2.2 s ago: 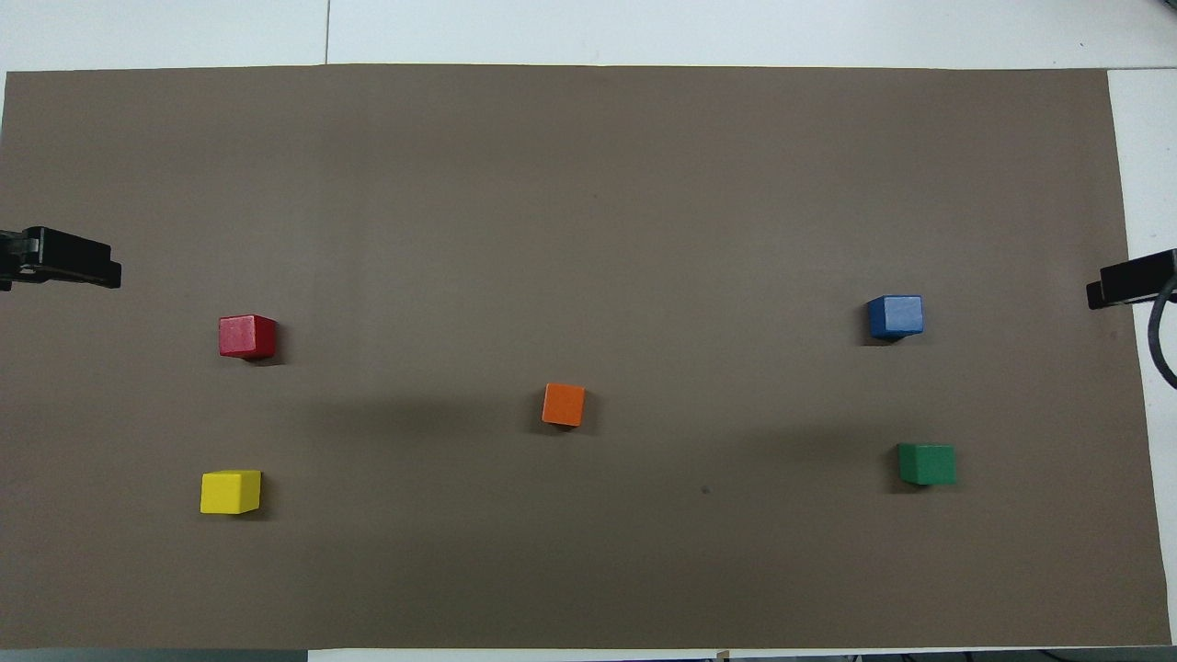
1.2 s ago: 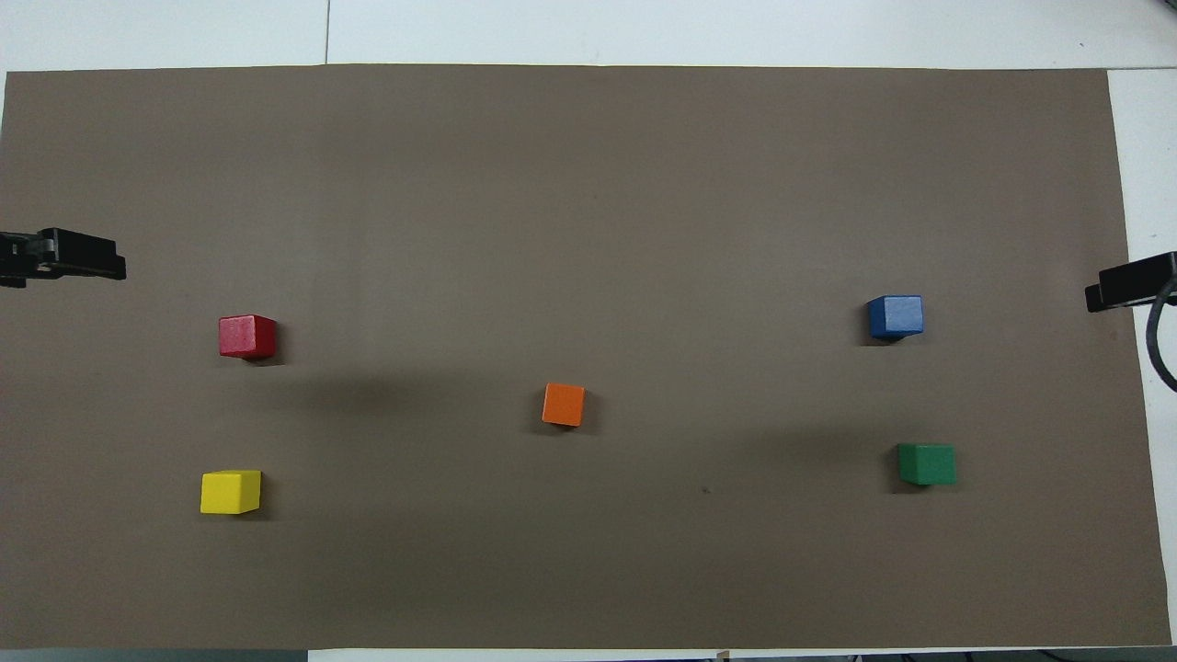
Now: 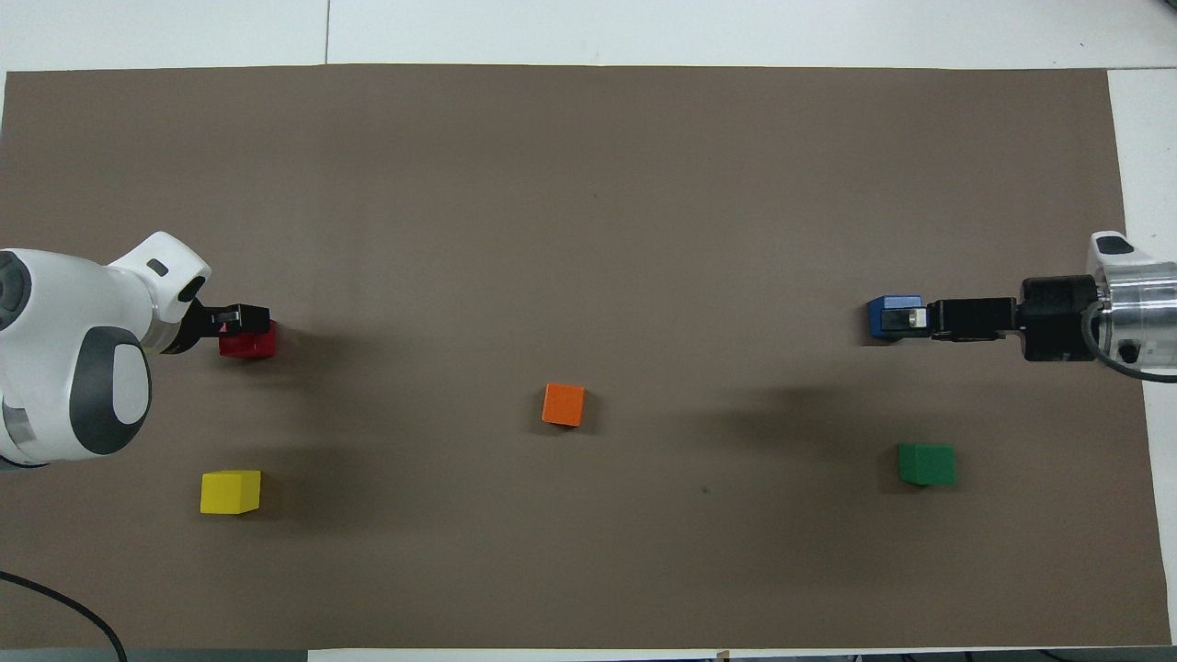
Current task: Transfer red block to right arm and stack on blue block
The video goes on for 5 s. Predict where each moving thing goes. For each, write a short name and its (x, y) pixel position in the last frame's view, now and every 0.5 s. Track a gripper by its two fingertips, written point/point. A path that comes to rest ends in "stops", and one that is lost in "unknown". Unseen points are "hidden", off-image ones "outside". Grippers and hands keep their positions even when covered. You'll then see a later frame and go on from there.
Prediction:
red block: (248, 336) (248, 336) (286, 343) (351, 378) (439, 423) (490, 428) (523, 456) (527, 461) (523, 460) (520, 450) (517, 437)
robot's left gripper: (261, 322)/(195, 330) (266, 330)/(226, 337) (299, 318)/(259, 335) (374, 359)/(338, 404) (467, 404)/(450, 466) (494, 405)/(495, 472) (533, 421)/(541, 485) (528, 423)/(539, 486) (524, 423)/(536, 485) (515, 411)/(531, 497) (403, 359)/(406, 468)
robot's right gripper: (887, 328)/(879, 321) (790, 357)/(825, 351) (751, 402)/(832, 386) (688, 398)/(777, 370) (615, 405)/(696, 379) (577, 420)/(657, 399) (530, 425)/(608, 409) (488, 453)/(566, 443) (490, 447)/(539, 440) (487, 442)/(531, 436) (485, 427)/(530, 421)

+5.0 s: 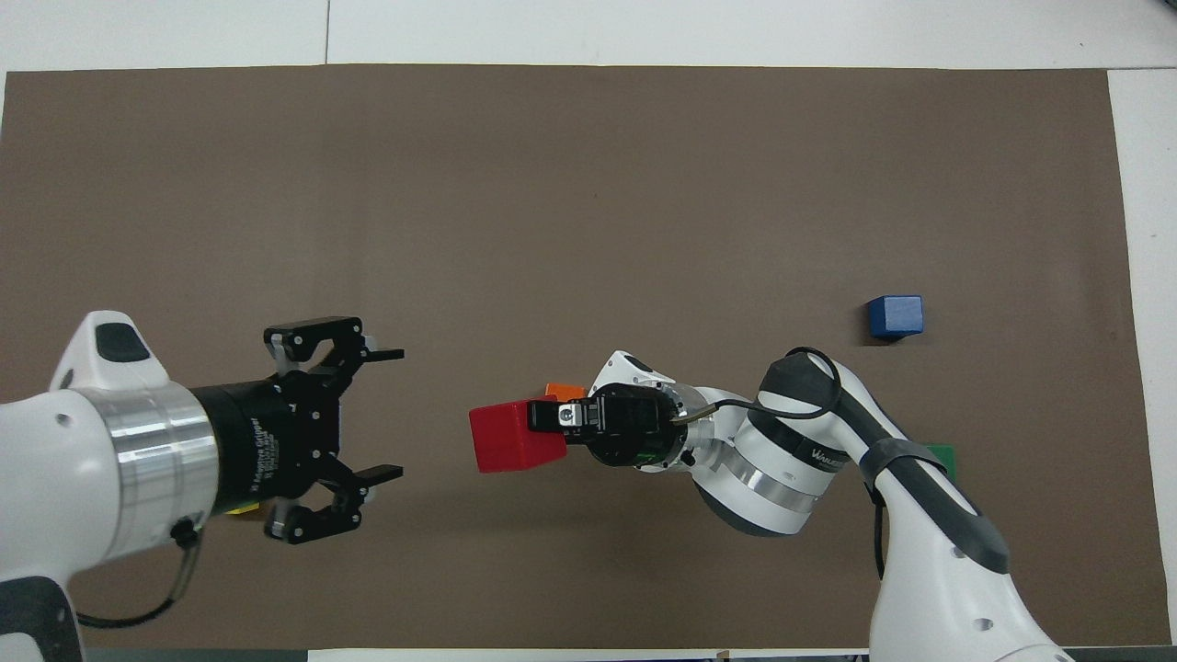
red block: (517, 436) (593, 331) (642, 332) (749, 339) (848, 335) (912, 321) (909, 316) (903, 314) (912, 313) stops
robot's left gripper: (391, 354)/(393, 463) (196, 290)/(156, 377) (57, 285)/outside (93, 338)/outside (86, 314)/outside (82, 312)/outside (96, 312)/outside (115, 309)/(10, 313) stops
robot's right gripper: (486, 423)/(531, 416) (570, 321)/(608, 295) (624, 327)/(628, 303) (750, 330)/(722, 317) (888, 324)/(842, 322) (926, 308)/(880, 307) (930, 301)/(888, 299) (924, 304)/(883, 302) (931, 304)/(890, 302) (951, 305)/(887, 300) (983, 291)/(909, 289)

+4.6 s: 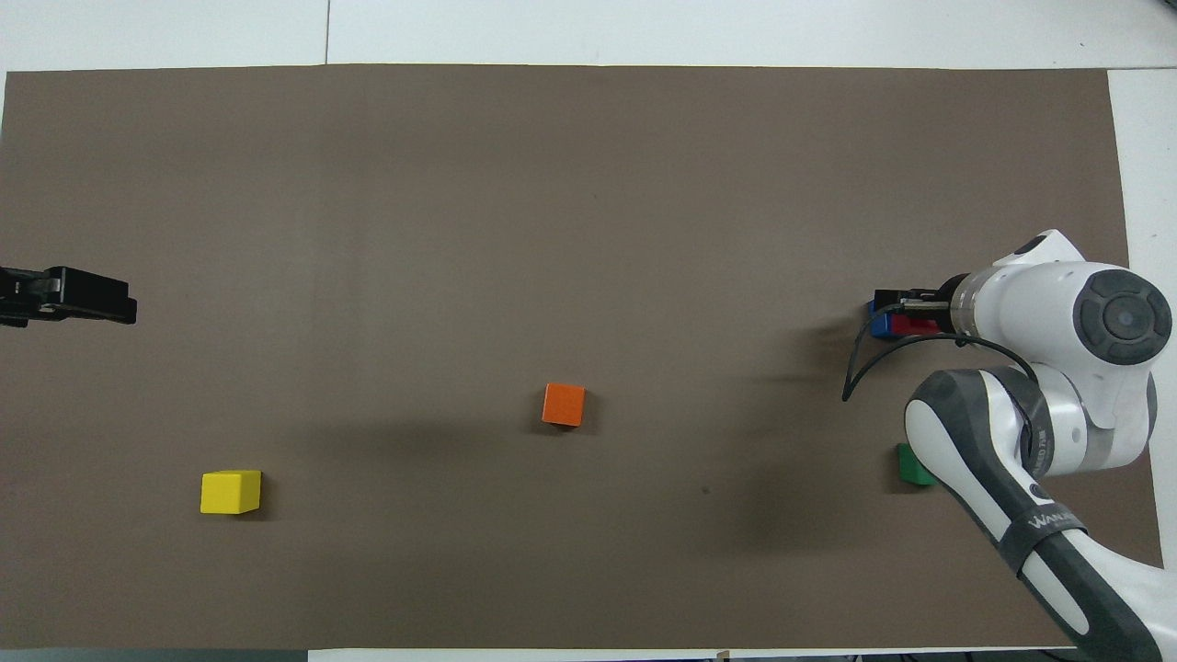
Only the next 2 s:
robot's right gripper: (954, 305)/(885, 300) (1001, 284)/(923, 285) (1083, 273)/(993, 284) outside/(1081, 341) outside/(1087, 317)

